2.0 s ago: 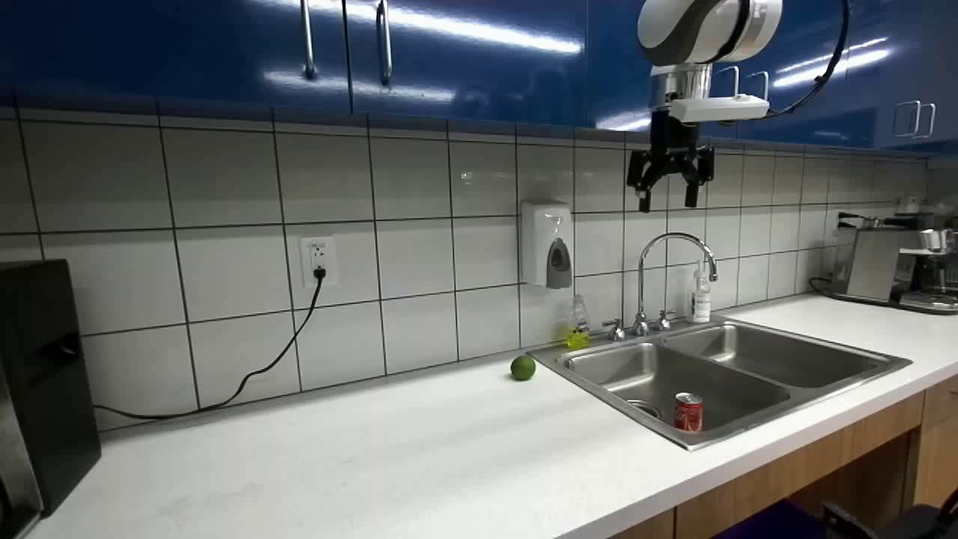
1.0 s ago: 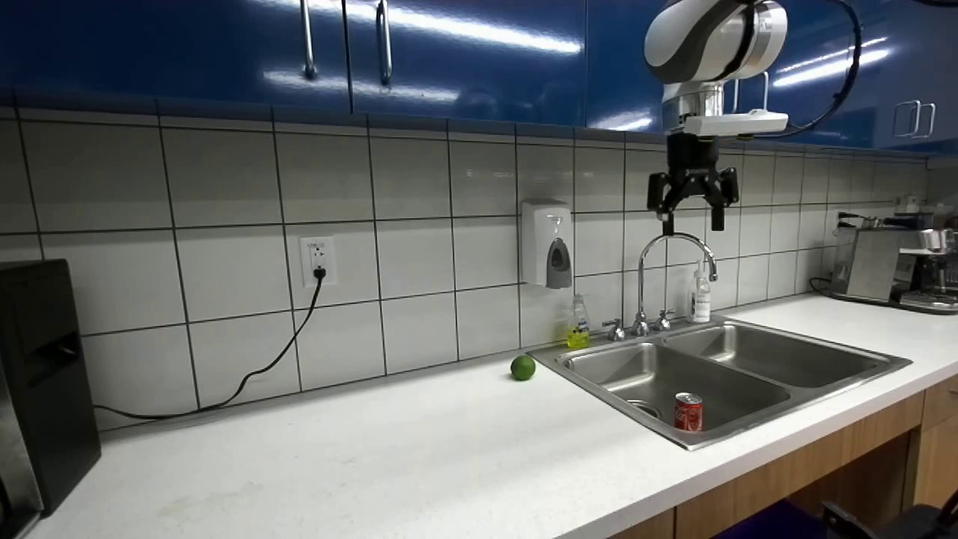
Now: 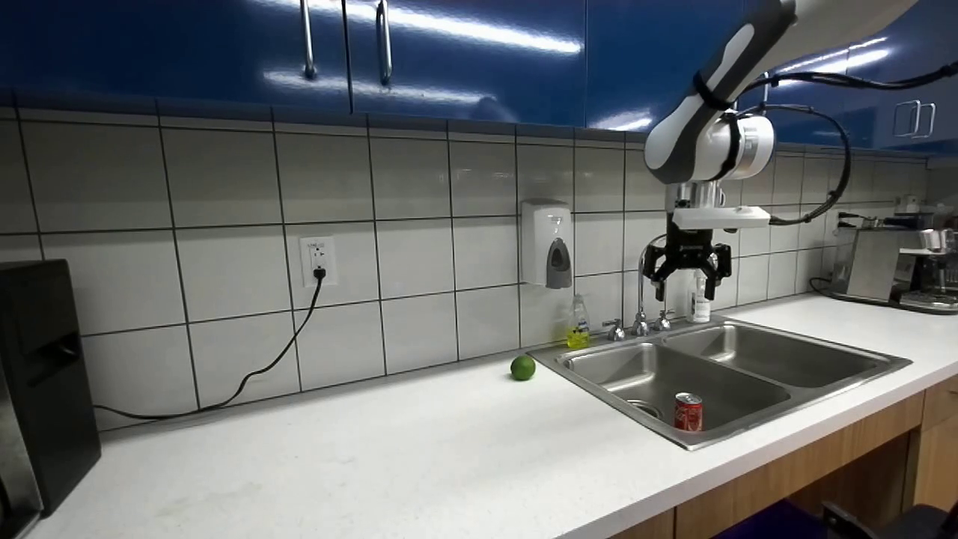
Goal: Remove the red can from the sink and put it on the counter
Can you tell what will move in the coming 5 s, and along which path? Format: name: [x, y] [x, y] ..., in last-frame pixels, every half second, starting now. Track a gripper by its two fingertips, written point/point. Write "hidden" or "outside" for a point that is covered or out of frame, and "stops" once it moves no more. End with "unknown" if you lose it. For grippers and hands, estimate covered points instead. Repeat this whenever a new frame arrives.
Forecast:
gripper: [707, 298]/[662, 300] [710, 323]/[666, 325] [709, 346]/[665, 347] [703, 361]/[660, 359] [709, 368]/[667, 366] [710, 379]/[669, 378] [707, 392]/[666, 392] [707, 401]/[667, 401] stops

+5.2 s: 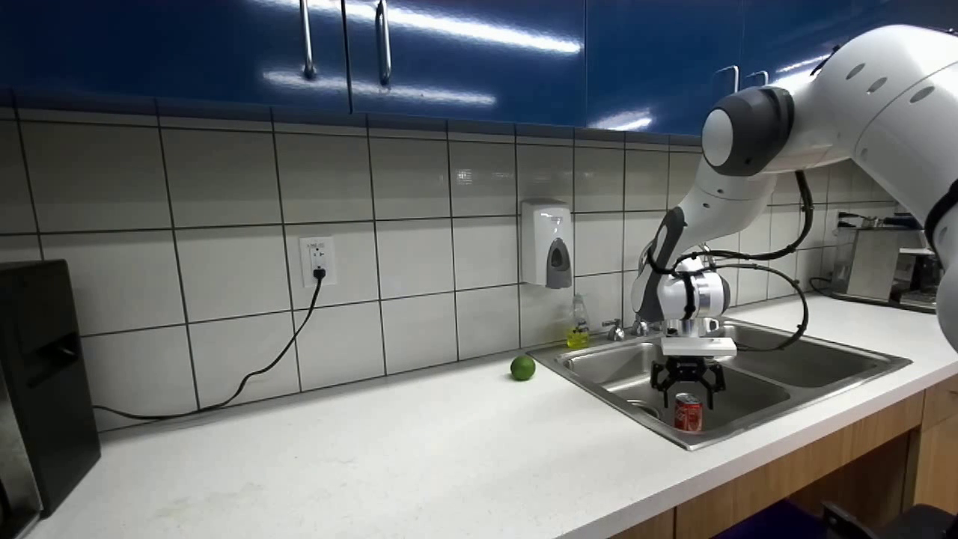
red soda can: [689, 416] [689, 416] [689, 416] [690, 416] [690, 416] [687, 410] [688, 396] [690, 386] [690, 380] [680, 369] [660, 360]
gripper: [709, 407]/[669, 407] [711, 407]/[670, 407] [717, 412]/[676, 412] [710, 416]/[680, 416] [706, 415]/[679, 416] [704, 412]/[677, 412] [704, 393]/[678, 394] [707, 381]/[682, 384] [705, 374]/[681, 380] [695, 361]/[673, 370] [673, 349]/[654, 361]

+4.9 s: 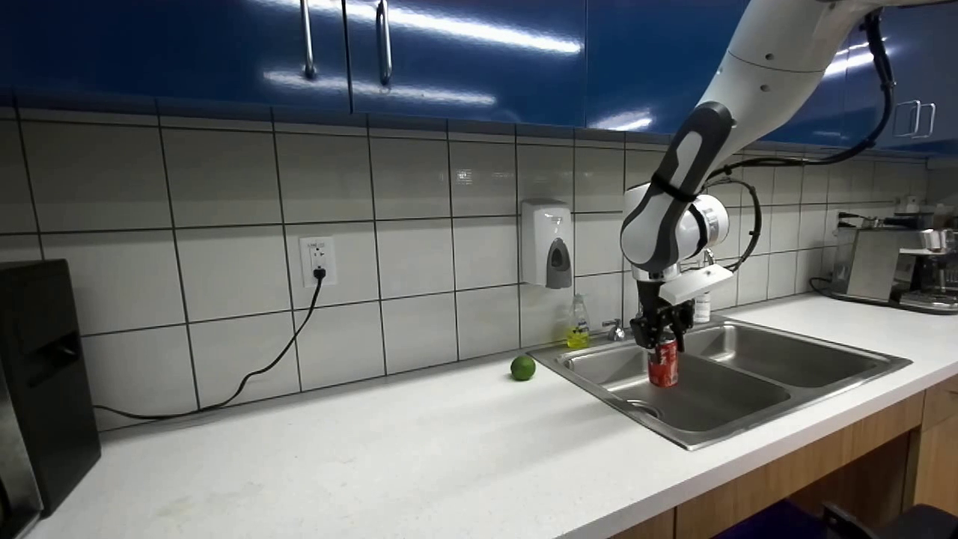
red soda can: [663, 359] [638, 361] [618, 374] [598, 390] [586, 402] stops
gripper: [677, 350]/[658, 361] [650, 350]/[634, 363] [629, 361]/[617, 375] [605, 378]/[598, 393] [595, 389]/[590, 405] [593, 388]/[589, 405] [595, 380]/[589, 402] [595, 370]/[589, 392] [595, 361]/[591, 384] [594, 347]/[589, 371] [601, 337]/[591, 358]

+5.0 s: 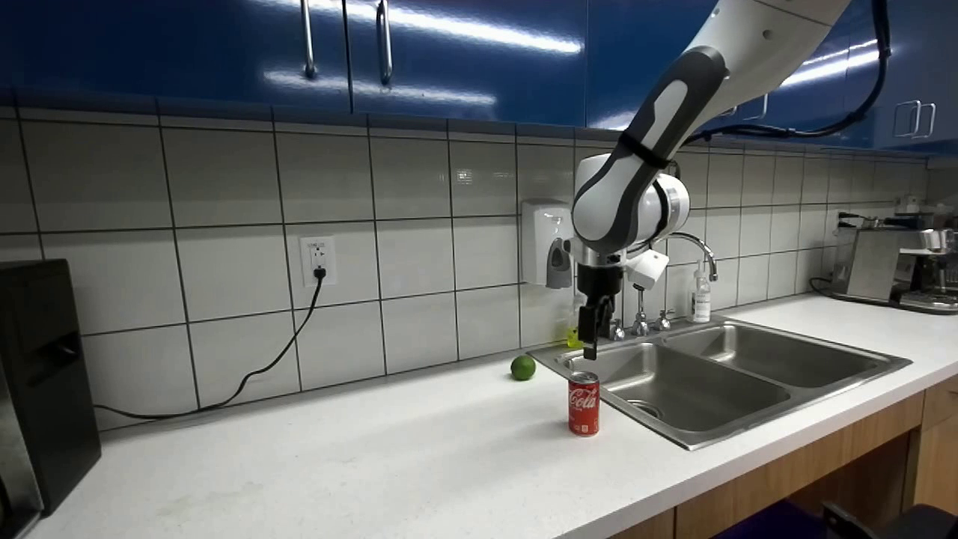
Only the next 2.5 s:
gripper: [601, 337]/[591, 358] [623, 331]/[607, 348] [655, 331]/[627, 344] [679, 337]/[646, 349] [701, 352]/[664, 362] [716, 363]/[677, 373]

